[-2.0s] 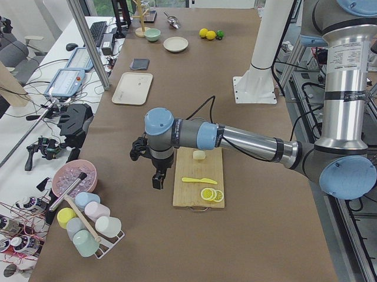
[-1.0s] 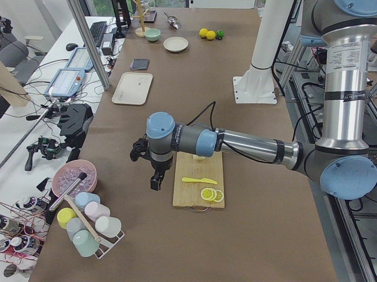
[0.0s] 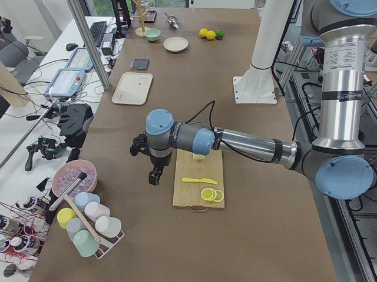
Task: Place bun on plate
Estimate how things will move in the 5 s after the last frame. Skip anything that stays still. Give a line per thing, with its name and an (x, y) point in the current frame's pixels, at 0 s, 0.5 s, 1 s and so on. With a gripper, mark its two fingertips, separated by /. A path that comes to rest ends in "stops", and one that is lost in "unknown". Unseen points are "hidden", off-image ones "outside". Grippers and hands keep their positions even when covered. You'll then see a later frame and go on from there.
round cream plate: (176, 44) (176, 44) (176, 44) (176, 44) (176, 44) (176, 44) (176, 44) (176, 44) (176, 44) (177, 49) (179, 55)
robot's right gripper: (192, 5)/outside (193, 6)/(191, 1) (193, 7)/(191, 3) (192, 11)/(190, 8) (188, 23)/(187, 20) (182, 33)/(182, 30) (182, 36)/(182, 33) (181, 38)/(181, 35) (181, 41)/(181, 38) stops

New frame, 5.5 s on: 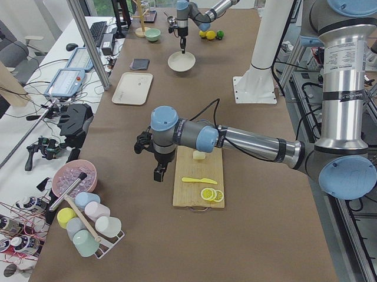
round cream plate: (181, 61) (186, 76) (190, 85) (193, 92) stops
small pale bun: (199, 155) (199, 155) (199, 155) (199, 155) (199, 155) (199, 155) (199, 155) (199, 155) (198, 147) (193, 125) (189, 104)
robot's left gripper: (161, 180)/(169, 162) (160, 179)/(169, 161) (161, 178)/(169, 161) (159, 157)/(165, 141) (170, 149)/(173, 134) (187, 156)/(187, 142) (196, 163)/(196, 149) (199, 162)/(199, 149) (199, 159)/(199, 152) (194, 146)/(195, 141) (185, 108)/(185, 103)
robot's right gripper: (184, 56)/(184, 55) (194, 78)/(194, 78) (196, 83)/(196, 82) (186, 72)/(190, 69) (181, 54)/(183, 50) (181, 49)/(183, 45) (181, 49)/(183, 45) (181, 49)/(183, 45) (182, 49)/(183, 45) (182, 48)/(184, 45) (180, 44)/(182, 41)

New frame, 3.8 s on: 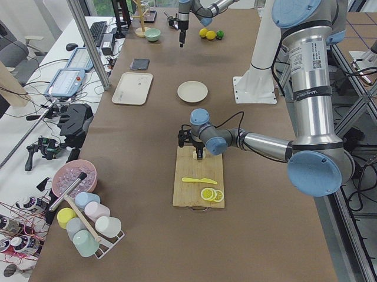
small pale bun: (199, 155) (195, 133) (190, 112) (188, 95) (191, 94) stops
robot's left gripper: (199, 160)/(199, 152) (198, 154)/(198, 148) (186, 121)/(186, 116) (188, 95)/(188, 90) (193, 93)/(193, 88) (195, 95)/(194, 89) (193, 94)/(193, 87) (183, 93)/(184, 84) (160, 107)/(166, 97) (143, 154)/(152, 139) (152, 177)/(159, 159)
robot's right gripper: (182, 49)/(183, 45) (182, 49)/(184, 45) (180, 45)/(183, 42) (180, 43)/(182, 39) (179, 41)/(182, 38) (179, 41)/(182, 38) (179, 41)/(182, 38) (178, 37)/(180, 34) (179, 24)/(179, 20) (182, 14)/(181, 9) (182, 13)/(181, 8)

